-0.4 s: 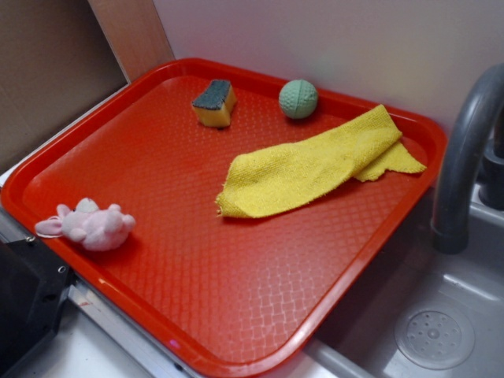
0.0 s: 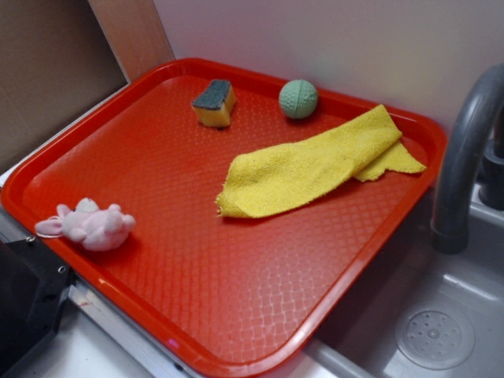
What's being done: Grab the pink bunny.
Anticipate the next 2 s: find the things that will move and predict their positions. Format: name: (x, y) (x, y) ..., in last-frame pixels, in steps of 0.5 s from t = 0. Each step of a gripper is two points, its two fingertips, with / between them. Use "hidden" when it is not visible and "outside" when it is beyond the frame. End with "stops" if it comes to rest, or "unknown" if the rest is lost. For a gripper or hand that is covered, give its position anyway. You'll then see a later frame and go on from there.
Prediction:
pink plush bunny: (90, 225) (90, 225) (90, 225) (86, 191) (83, 156)
black robot gripper: outside (68, 157)/(74, 124) (84, 236)/(91, 203) (96, 208)/(95, 177) (108, 179)/(98, 150)

